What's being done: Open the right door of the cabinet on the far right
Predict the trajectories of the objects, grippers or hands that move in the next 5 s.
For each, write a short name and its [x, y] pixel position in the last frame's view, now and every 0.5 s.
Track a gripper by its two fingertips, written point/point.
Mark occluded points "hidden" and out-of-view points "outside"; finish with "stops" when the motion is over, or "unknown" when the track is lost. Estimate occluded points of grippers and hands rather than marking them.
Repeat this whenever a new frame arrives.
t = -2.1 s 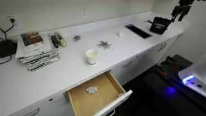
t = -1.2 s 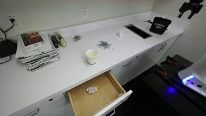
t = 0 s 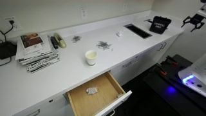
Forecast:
gripper: [190, 32]/[182, 27] [190, 36]/[183, 31] [186, 45]/[182, 39] [178, 48]/[176, 43] [176, 48]/[175, 43] [170, 49]/[171, 45] [169, 48]/[170, 45] [167, 47]/[168, 44] [165, 47]/[167, 44] [163, 46]/[164, 44] [163, 45]/[163, 45]

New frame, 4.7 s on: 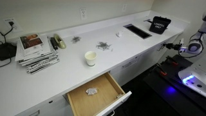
white cabinet door: [161, 53] [161, 53] [163, 55] [167, 56] [171, 57] stops
gripper: [163, 45]/[163, 45] [163, 45]/[164, 45] [169, 48]/[169, 48] [177, 51]/[177, 51] [185, 53]/[185, 53] [189, 54]/[187, 51] [199, 52]/[194, 48] outside/[202, 45] [201, 47]/[195, 42] [196, 45]/[191, 40] [182, 45]/[181, 43]

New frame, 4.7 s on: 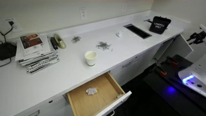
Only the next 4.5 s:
white cabinet door: [173, 57] [173, 57] [173, 57] [174, 57] [176, 57] [179, 57] stops
gripper: [189, 44]/[187, 41] [180, 46]/[180, 45] [180, 50]/[180, 50] [184, 52]/[184, 52] [188, 52]/[188, 52] [192, 52]/[192, 52] [186, 49]/[186, 49] [194, 41]/[194, 41] [200, 35]/[200, 35] [199, 33]/[199, 33]

